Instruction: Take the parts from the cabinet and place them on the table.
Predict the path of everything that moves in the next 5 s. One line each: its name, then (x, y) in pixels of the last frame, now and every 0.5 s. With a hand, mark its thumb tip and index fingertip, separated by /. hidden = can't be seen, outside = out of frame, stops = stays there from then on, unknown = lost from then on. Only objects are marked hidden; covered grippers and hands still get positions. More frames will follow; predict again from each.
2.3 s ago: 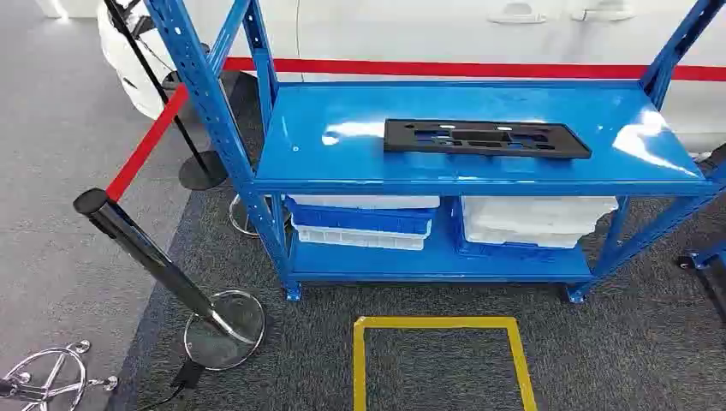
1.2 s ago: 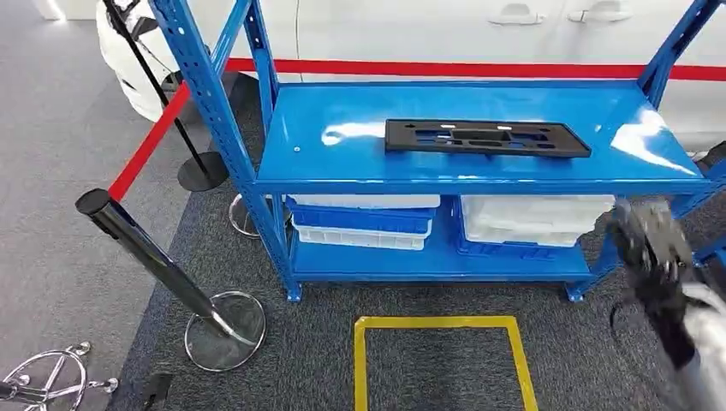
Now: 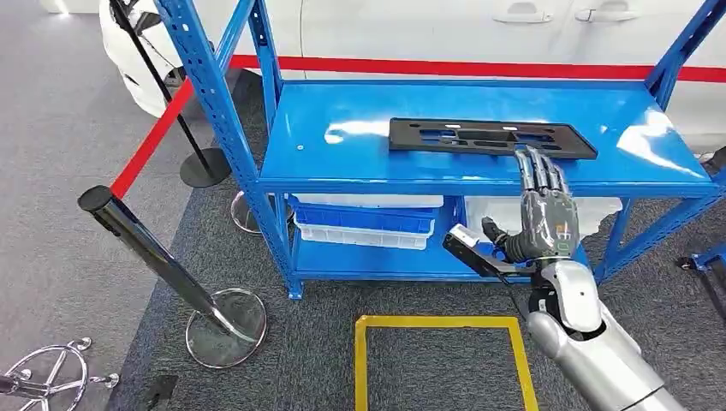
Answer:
black license plate holder: (491, 137) (496, 142) (480, 147) (469, 155) (470, 168) (467, 178) (463, 188) (464, 195) (466, 201) (478, 210) (469, 216)
five-fingered robot hand: (485, 220)/(518, 151) (476, 231)/(514, 167) (477, 233)/(518, 173) (483, 235)/(521, 173) (487, 238)/(518, 171) (475, 238)/(498, 170) (462, 237)/(478, 169) (458, 237)/(472, 171) (455, 237)/(469, 174) (454, 246)/(467, 183) (459, 247)/(470, 187)

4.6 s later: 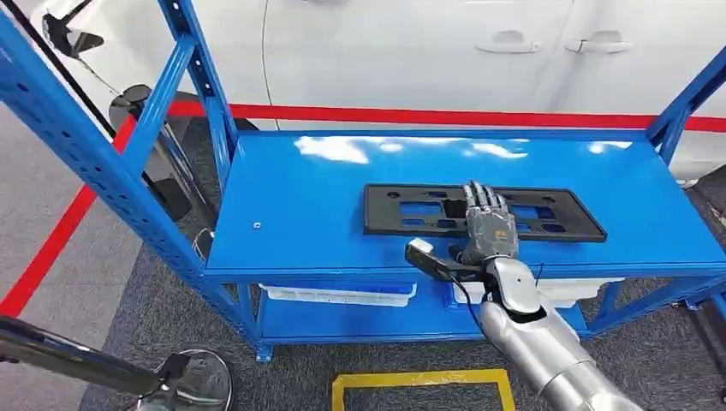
black license plate holder: (481, 212) (466, 217) (473, 223) (479, 212) (485, 177) (491, 141) (501, 124) (513, 119) (525, 114) (523, 109) (519, 103)
five-fingered robot hand: (454, 249)/(466, 185) (461, 246)/(471, 187) (463, 244)/(468, 206) (469, 231)/(473, 205) (481, 202)/(491, 174) (493, 173)/(509, 144) (506, 158)/(524, 129) (519, 153)/(536, 123) (532, 149)/(549, 118) (532, 142)/(548, 112) (529, 137)/(545, 108)

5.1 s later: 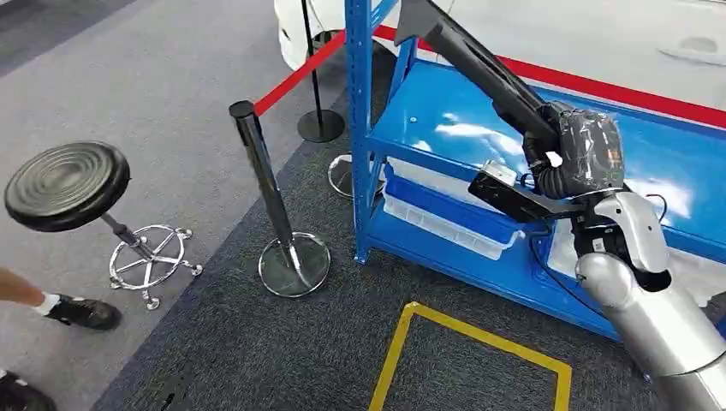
black license plate holder: (518, 102) (520, 102) (520, 101) (512, 98) (510, 105) (509, 112) (519, 121) (516, 111) (513, 102) (509, 97) (503, 94)
five-fingered robot hand: (529, 136)/(544, 107) (530, 140)/(546, 110) (530, 141)/(546, 111) (522, 134)/(538, 105) (520, 143)/(536, 113) (519, 149)/(536, 119) (528, 155)/(546, 126) (524, 146)/(543, 117) (520, 138)/(539, 107) (516, 133)/(534, 103) (512, 130)/(528, 99)
human hand on the right: outside outside (136, 45)/(145, 49) (214, 17)/(220, 20) outside outside outside outside (666, 32)/(676, 30) outside outside

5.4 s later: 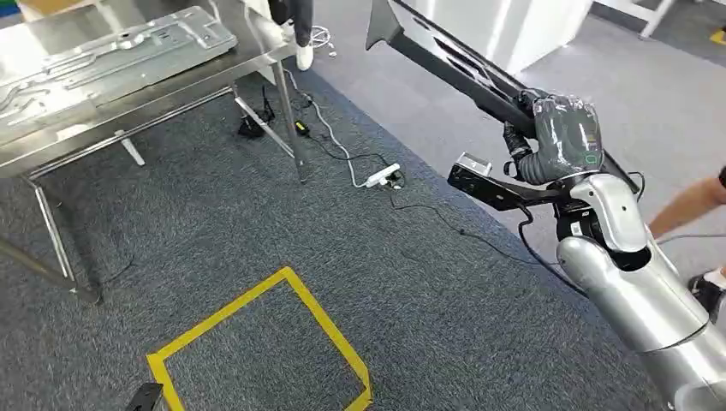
black license plate holder: (499, 91) (516, 82) (524, 75) (527, 82) (531, 90) (537, 98) (560, 143) (563, 190) (549, 208) stops
five-fingered robot hand: (508, 127)/(523, 97) (523, 115)/(539, 83) (525, 108)/(541, 75) (527, 111)/(541, 78) (528, 114)/(540, 81) (532, 118)/(542, 87) (542, 153)/(554, 128) (541, 193)/(553, 167) (525, 209)/(539, 178) (497, 200)/(509, 141) (439, 205)/(466, 148)

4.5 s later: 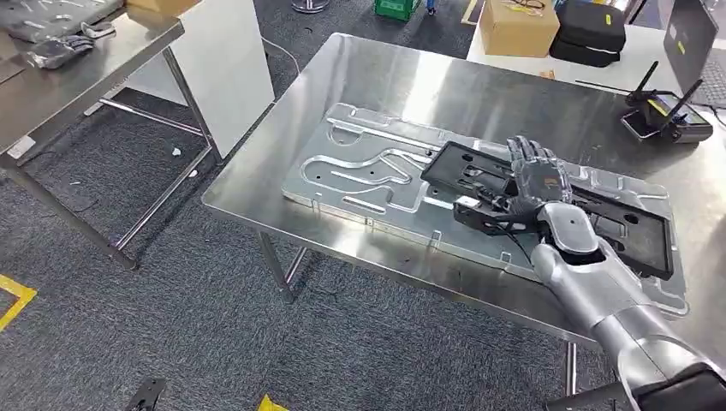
black license plate holder: (546, 207) (547, 208) (537, 198) (526, 185) (495, 158) (439, 121) (376, 83) (309, 60) (234, 50) (167, 56) (102, 64)
five-fingered robot hand: (497, 200)/(509, 141) (439, 205)/(466, 148) (471, 303)/(506, 244) (516, 359)/(550, 302) (545, 371)/(579, 319) outside outside outside outside outside outside

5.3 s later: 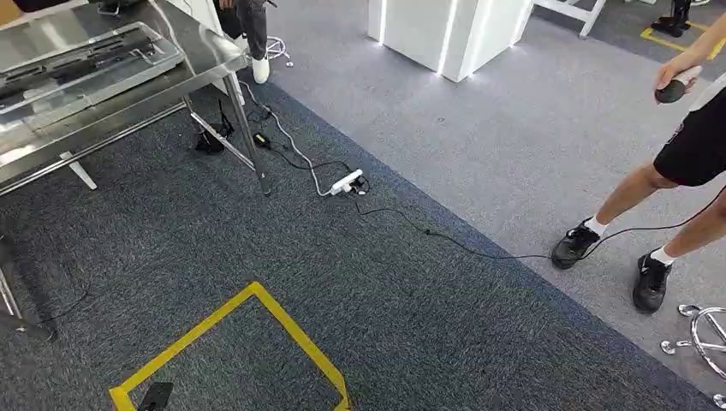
human hand on the left: (660, 87)/(657, 100) (586, 63)/(584, 73) (513, 39)/(510, 47) (439, 23)/(437, 28) (371, 19)/(370, 24) (312, 17)/(312, 23) (229, 28)/(228, 33) (140, 50)/(138, 56) (53, 72)/(49, 77) outside outside
human hand on the right: outside outside outside (599, 40)/(606, 40) (523, 21)/(529, 21) (457, 9)/(463, 9) (374, 3)/(379, 6) (292, 11)/(297, 12) (215, 17)/(221, 18) (137, 35)/(143, 37) (55, 57)/(61, 60)

